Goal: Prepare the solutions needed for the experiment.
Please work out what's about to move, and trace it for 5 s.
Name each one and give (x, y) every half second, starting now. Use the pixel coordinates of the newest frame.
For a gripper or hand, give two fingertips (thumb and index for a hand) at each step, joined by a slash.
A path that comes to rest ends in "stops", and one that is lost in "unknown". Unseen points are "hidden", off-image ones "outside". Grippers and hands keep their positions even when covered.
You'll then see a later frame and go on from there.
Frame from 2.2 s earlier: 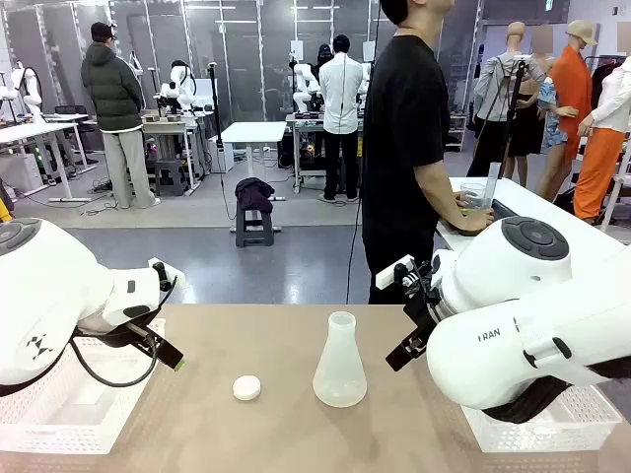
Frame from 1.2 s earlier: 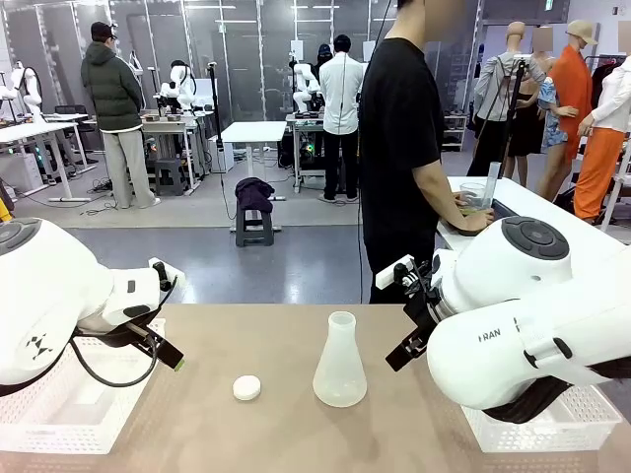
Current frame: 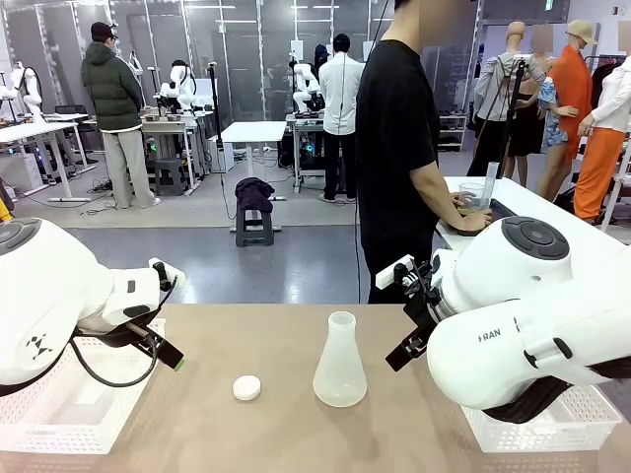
plastic graduated cylinder: (487, 192) (487, 192) (487, 192) (487, 192) (482, 187) (445, 183) (398, 182) (357, 190) (319, 198) (282, 206) (271, 224)
clear measuring cup with handle: (472, 200) (472, 200) hidden hidden (471, 197) (460, 191) (442, 184) (410, 189) (377, 196) (345, 204) (346, 226)
hand on the left: (485, 210)/(492, 216) (485, 210)/(492, 216) (485, 210)/(492, 216) (485, 210)/(492, 216) (478, 206)/(485, 213) (443, 200)/(448, 208) (398, 194)/(402, 204) (359, 199)/(361, 212) (322, 206)/(322, 220) (286, 213)/(284, 229) (281, 231)/(273, 244)
hand on the right: (462, 202)/(477, 197) (462, 202)/(477, 197) (462, 202)/(477, 197) (462, 202)/(477, 197) (458, 195)/(474, 192) (445, 188)/(467, 187) (427, 182)/(454, 185) (398, 187)/(422, 193) (370, 193)/(389, 201) (343, 200)/(357, 209) (345, 219)/(359, 229)
robot's left gripper: (179, 366)/(146, 343) (190, 354)/(156, 333) (200, 270)/(166, 270) (179, 254)/(168, 285) (175, 237)/(175, 281) (181, 236)/(181, 279) stops
robot's right gripper: (427, 339)/(393, 364) (413, 331)/(378, 354) (389, 284)/(350, 283) (394, 275)/(376, 232) (374, 287)/(361, 241) (376, 291)/(361, 247) (386, 292)/(369, 248) (486, 266)/(456, 228) (526, 279)/(488, 245) (530, 283)/(492, 249) (526, 293)/(484, 261)

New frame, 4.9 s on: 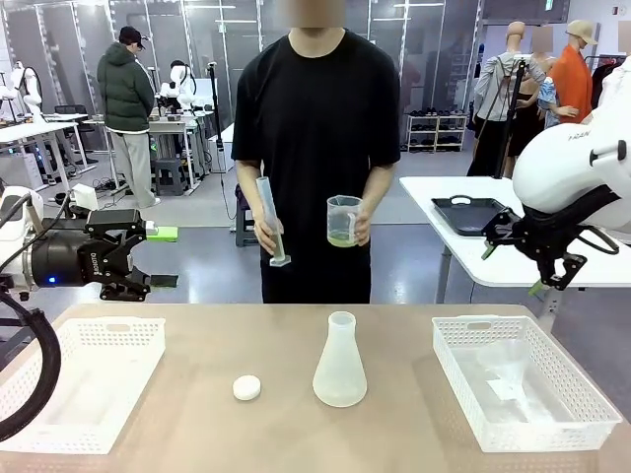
plastic graduated cylinder: (271, 222) (268, 236) (255, 247) (244, 252) (242, 259) (242, 258) (243, 259) (249, 258) (254, 258) (259, 259) (264, 259)
clear measuring cup with handle: (344, 222) (355, 241) (338, 247) (337, 247) (341, 247) (340, 248) (331, 253) (330, 257) (333, 258) (336, 258) (340, 257)
hand on the left: (282, 228)/(274, 239) (278, 243)/(269, 262) (265, 255)/(255, 271) (255, 259)/(247, 277) (254, 265)/(248, 285) (254, 265)/(248, 285) (255, 266)/(247, 286) (260, 266)/(253, 285) (266, 266)/(258, 285) (271, 266)/(263, 285) (275, 267)/(268, 286)
hand on the right: (342, 216)/(356, 225) (355, 232)/(370, 245) (338, 236)/(355, 254) (338, 236)/(355, 253) (340, 233)/(362, 249) (337, 232)/(360, 248) (330, 238)/(348, 255) (328, 240)/(346, 259) (331, 241)/(348, 260) (333, 241)/(350, 260) (337, 240)/(355, 259)
robot's right gripper: (528, 290)/(488, 257) (528, 298)/(481, 274) (526, 298)/(481, 295) (523, 299)/(481, 301) (535, 282)/(524, 308) (534, 283)/(525, 310) (525, 303)/(534, 332) (508, 328)/(522, 354) (506, 345)/(519, 366) (506, 355)/(514, 366) (506, 360)/(507, 361)

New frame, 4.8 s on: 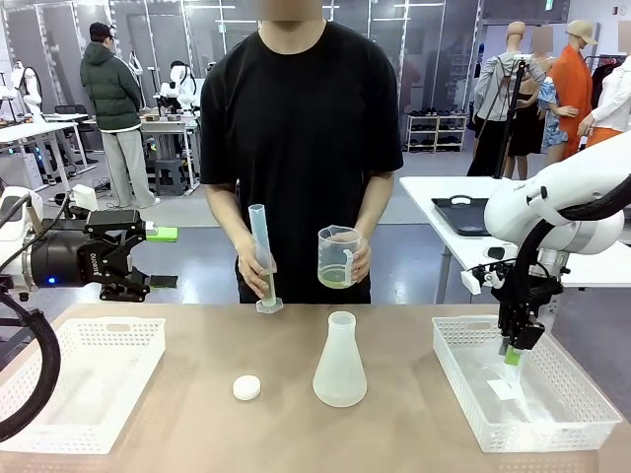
clear plastic funnel: (507, 369) (505, 363) (504, 324) (507, 285) (519, 249) (507, 250) (447, 245) (374, 246) (348, 253) (340, 260) (338, 268)
robot's right gripper: (507, 360)/(507, 361) (507, 358)/(508, 360) (502, 335)/(503, 337) (505, 280)/(505, 282) (516, 252)/(516, 255) (515, 254)/(514, 256) (447, 247)/(447, 250) (371, 255)/(372, 258) (347, 263)/(348, 266) (339, 268)/(340, 272) (341, 274)/(342, 277)

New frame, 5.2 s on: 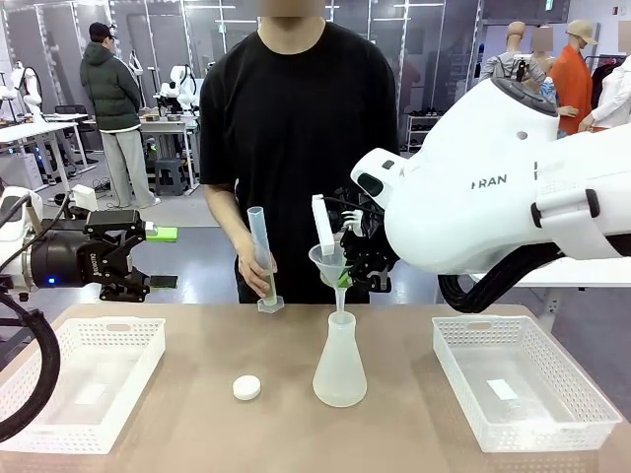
clear plastic funnel: (338, 272) (340, 282) (342, 296) (344, 306) stops
plastic graduated cylinder: (263, 260) (264, 259) (264, 260) (264, 261) (264, 261) (264, 260) (262, 258) (251, 257) (267, 258) (276, 262) (280, 264)
clear measuring cup with handle: (339, 257) (341, 257) (342, 257) (342, 257) (342, 257) (341, 255) (342, 253) (374, 246) (395, 247) (393, 254) (395, 260)
hand on the left: (275, 268)/(268, 286) (277, 268)/(270, 286) (277, 269)/(271, 286) (277, 268)/(271, 287) (277, 266)/(271, 286) (276, 265)/(270, 285) (275, 264)/(268, 284) (261, 262)/(252, 276) (265, 255)/(261, 277) (272, 255)/(273, 276) (274, 256)/(277, 278)
hand on the right: (337, 240)/(355, 259) (338, 240)/(357, 259) (339, 240)/(357, 259) (339, 240)/(358, 259) (339, 240)/(357, 259) (338, 239)/(359, 257) (335, 237)/(363, 253) (352, 237)/(398, 245) (372, 242)/(419, 234) (368, 254)/(416, 237) (371, 264)/(412, 239)
robot's right gripper: (341, 278)/(342, 282) (343, 289)/(344, 292) (344, 291)/(346, 306) (343, 290)/(346, 307) (344, 289)/(347, 307) (339, 288)/(343, 306) (346, 260)/(349, 279) (437, 256)/(432, 269) (444, 263)/(434, 268) (438, 268)/(429, 272) (447, 263)/(436, 240)

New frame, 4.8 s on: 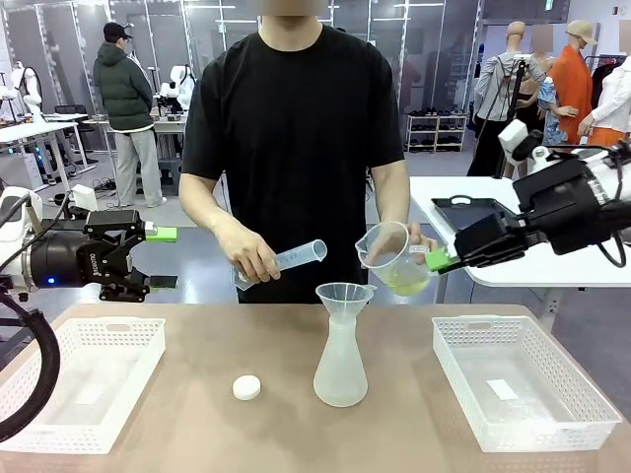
plastic graduated cylinder: (280, 263) (279, 266) (278, 265) (279, 263) (280, 261) (281, 259) (283, 257) (285, 254) (286, 252) (288, 252) (274, 253)
clear measuring cup with handle: (393, 258) (398, 262) (394, 261) (394, 261) (393, 261) (391, 260) (387, 259) (381, 257) (378, 256) (386, 245) (377, 238)
hand on the left: (275, 255)/(278, 277) (272, 256)/(276, 281) (271, 254)/(273, 279) (272, 252)/(273, 277) (273, 250)/(274, 275) (274, 249)/(275, 273) (276, 246)/(276, 271) (280, 242)/(278, 267) (282, 240)/(280, 266) (283, 242)/(286, 266) (275, 250)/(277, 270)
hand on the right: (368, 259)/(416, 239) (376, 272)/(405, 238) (375, 266)/(389, 236) (375, 263)/(384, 236) (375, 261)/(379, 236) (375, 261)/(375, 235) (376, 266)/(364, 236) (376, 269)/(350, 237) (375, 269)/(345, 237) (369, 257)/(379, 221) (351, 238)/(396, 225)
robot's right gripper: (438, 266)/(428, 259) (450, 275)/(440, 240) (450, 302)/(437, 258) stops

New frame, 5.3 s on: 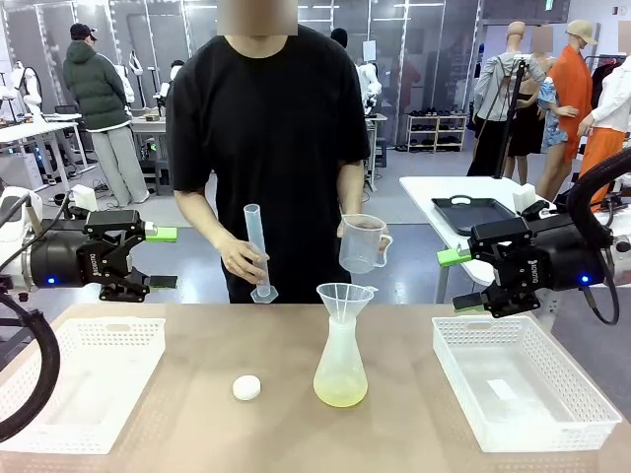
plastic graduated cylinder: (258, 253) (270, 248) (307, 241) (398, 256) (458, 292) (467, 311) stops
clear measuring cup with handle: (363, 243) (377, 236) (406, 241) (475, 274) (512, 316) (513, 336) stops
hand on the left: (266, 256)/(263, 275) (279, 251)/(275, 267) (316, 245)/(308, 256) (406, 253)/(400, 266) (464, 284)/(461, 303) (473, 309)/(469, 327) (395, 291)/(386, 305) (311, 281)/(301, 294) (260, 293)/(251, 307) (230, 300)/(223, 314) (231, 300)/(225, 314)
hand on the right: (339, 234)/(383, 244) (354, 227)/(400, 232) (383, 231)/(430, 232) (447, 261)/(504, 256) (482, 302)/(543, 296) (483, 322)/(547, 316) (437, 269)/(475, 270) (395, 246)/(410, 252) (375, 270)/(387, 279) (364, 286)/(374, 297) (365, 289)/(375, 300)
robot's right gripper: (452, 304)/(438, 261) (452, 304)/(438, 261) (453, 305)/(431, 265) (467, 270)/(425, 243) (456, 259)/(411, 233) (457, 262)/(412, 235) (424, 280)/(381, 254) (408, 288)/(368, 262) (397, 303)/(357, 276) (390, 312)/(350, 284) (384, 314)/(348, 290)

